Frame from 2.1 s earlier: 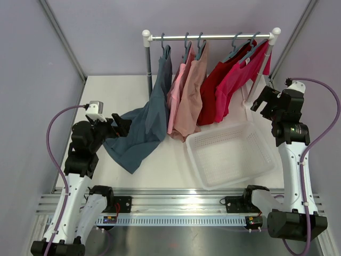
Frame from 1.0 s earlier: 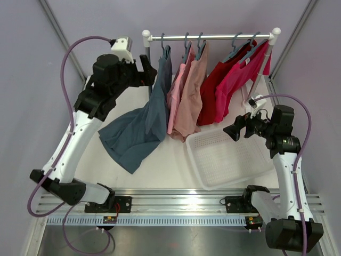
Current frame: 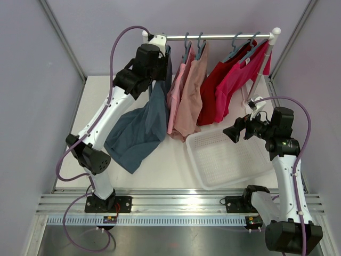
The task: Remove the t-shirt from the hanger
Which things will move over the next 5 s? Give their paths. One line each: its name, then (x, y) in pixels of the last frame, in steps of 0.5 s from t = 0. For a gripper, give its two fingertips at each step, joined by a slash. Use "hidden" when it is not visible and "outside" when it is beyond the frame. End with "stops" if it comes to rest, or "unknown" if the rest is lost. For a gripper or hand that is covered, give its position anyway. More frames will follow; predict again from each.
slate blue t-shirt: (142, 125) (142, 124) (143, 121) (142, 118) (139, 120) (134, 137) (131, 148) (131, 152) (133, 155) (135, 153) (138, 151)
blue-grey plastic hanger: (165, 61) (165, 61) (163, 64) (157, 71) (145, 87) (136, 117) (139, 131) (141, 137) (146, 139) (147, 136) (144, 131)
light pink t-shirt: (177, 92) (177, 92) (176, 94) (175, 96) (173, 99) stops
robot's left gripper: (154, 68)/(164, 70) (159, 69)/(160, 69) (157, 64)/(159, 65) (153, 73)/(155, 74) (135, 98)/(136, 99) (125, 131)/(126, 132) (124, 148)/(125, 149) (120, 159)/(121, 160) (128, 155)/(129, 156) (128, 152)/(129, 153) (123, 152)/(124, 153)
robot's right gripper: (224, 130)/(237, 121) (224, 130)/(237, 121) (224, 130)/(238, 121) (224, 131)/(237, 122) (219, 140)/(225, 128) (188, 146)/(184, 128) (186, 135)/(183, 115) (186, 134)/(182, 113) (182, 135)/(179, 124) (191, 122)/(191, 122) (198, 117)/(198, 117)

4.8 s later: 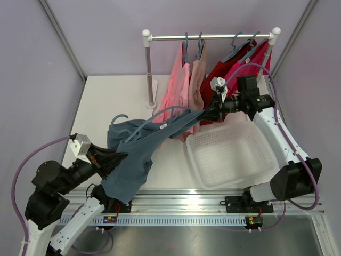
slate blue t-shirt: (138, 151) (137, 151) (142, 149) (145, 151) (147, 155) stops
blue-grey plastic hanger: (146, 133) (141, 127) (154, 117) (167, 120) (179, 129) (182, 131) (194, 126) (208, 119) (195, 132) (185, 139) (182, 138)
robot's left gripper: (126, 151)/(127, 152) (121, 149)/(122, 150) (139, 132)/(140, 133) (150, 132)/(151, 133) (165, 135)/(165, 136) (164, 134)/(165, 136) (157, 125)/(162, 131) (144, 123)/(158, 135) (162, 129)/(169, 143) (168, 135)/(170, 143) (168, 139)/(169, 140)
robot's right gripper: (197, 117)/(197, 117) (194, 123)/(194, 122) (187, 136)/(186, 128) (209, 128)/(208, 112) (202, 127)/(199, 110) (197, 129)/(197, 127) (206, 123)/(206, 121) (228, 117)/(228, 115) (213, 125)/(212, 123) (205, 134)/(204, 132) (203, 130)/(203, 129)

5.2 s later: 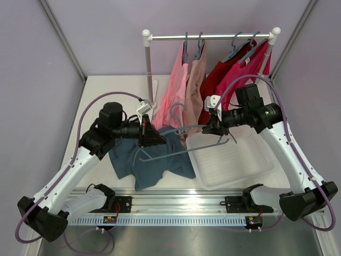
blue-grey plastic hanger: (181, 138) (161, 133) (140, 117) (133, 102) (140, 89) (152, 72) (158, 66) (162, 62) (160, 63) stops
robot's left gripper: (166, 140)/(166, 141) (151, 140)/(151, 141) (117, 129)/(118, 130) (119, 115)/(121, 115) (130, 103)/(132, 104) (141, 80)/(143, 81) (154, 68)/(156, 68) (154, 68)/(155, 69) (151, 69)/(155, 70) (132, 69)/(155, 76) (110, 120)/(131, 125)
robot's right gripper: (202, 132)/(202, 129) (206, 137)/(207, 116) (216, 125)/(226, 109) (218, 127)/(228, 114) (219, 127)/(229, 113) (219, 127)/(229, 113) (219, 127)/(229, 113) (219, 127)/(229, 114) (220, 127)/(230, 113) (219, 137)/(226, 120) (196, 155)/(190, 135)

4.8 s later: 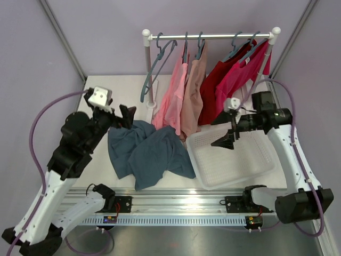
slate blue t-shirt: (149, 153) (149, 153) (148, 153) (146, 153) (156, 143) (187, 127) (214, 131) (215, 139) (209, 159) (210, 160) (213, 160)
light pink t-shirt: (172, 101) (172, 101) (172, 101) (172, 101) (170, 104) (166, 109) (165, 112) stops
robot's left gripper: (114, 100)/(136, 107) (100, 129)/(121, 132) (98, 138)/(118, 139) (95, 141)/(115, 143) (93, 143)/(113, 145) (97, 141)/(116, 142) (103, 137)/(122, 139) (103, 137)/(122, 140) (106, 136)/(125, 139) (112, 132)/(130, 137) (116, 130)/(134, 136)
robot's right gripper: (211, 144)/(210, 125) (173, 158)/(166, 140) (166, 167)/(158, 152) (159, 161)/(159, 161) (157, 132)/(157, 132) (207, 92)/(207, 92) (240, 94)/(240, 94) (223, 125)/(223, 125) (215, 153)/(215, 152) (214, 156)/(216, 152) (219, 160)/(221, 154)

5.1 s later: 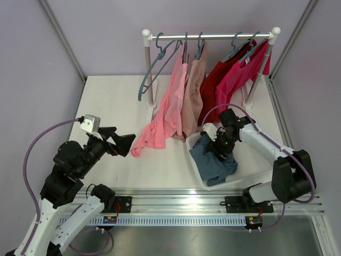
light pink t-shirt: (165, 113) (165, 113) (165, 113) (165, 113) (165, 112) (165, 110) (164, 108) (163, 106) (156, 114) (143, 143) (144, 153)
blue-grey plastic hanger: (185, 59) (185, 59) (185, 59) (185, 59) (185, 59) (183, 59) (180, 58) (175, 62) (162, 87) (148, 125) (145, 138)
robot's left gripper: (117, 128)/(135, 134) (118, 108)/(137, 116) (147, 72)/(166, 77) (172, 62)/(189, 65) (176, 64)/(186, 66) (179, 65)/(181, 65) (175, 63)/(177, 64) (173, 66)/(176, 67) (150, 89)/(153, 90) (139, 135)/(141, 136) (132, 151)/(134, 152)
robot's right gripper: (219, 160)/(223, 150) (218, 137)/(228, 121) (210, 123)/(223, 113) (212, 127)/(221, 118) (212, 128)/(221, 119) (213, 127)/(222, 118) (213, 128)/(222, 119) (215, 128)/(223, 118) (214, 141)/(216, 127) (195, 151)/(193, 132) (191, 134)/(190, 113)

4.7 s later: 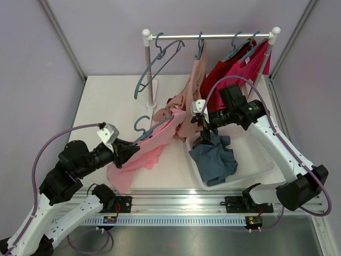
light pink t-shirt: (145, 149) (143, 156) (143, 156) (143, 155) (147, 149) (147, 149) (146, 150) (144, 153) (153, 156) (149, 159) (148, 165)
blue-grey plastic hanger: (149, 135) (142, 140) (141, 139) (136, 138) (131, 136) (127, 136) (119, 131) (135, 118) (152, 110) (155, 114) (170, 125)
robot's left gripper: (138, 145)/(140, 146) (127, 153)/(128, 154) (125, 152)/(127, 154) (121, 152)/(122, 154) (113, 152)/(114, 154) (107, 154)/(109, 156) (102, 153)/(104, 155) (116, 142)/(117, 144) (143, 127)/(145, 129) (137, 131)/(139, 132) (152, 139)/(153, 141)
robot's right gripper: (194, 143)/(191, 123) (188, 135)/(186, 114) (181, 138)/(179, 120) (178, 129)/(178, 129) (195, 111)/(195, 111) (195, 110)/(195, 110) (195, 110)/(195, 110) (185, 121)/(185, 121) (186, 136)/(187, 123) (197, 137)/(193, 117) (203, 136)/(198, 114)

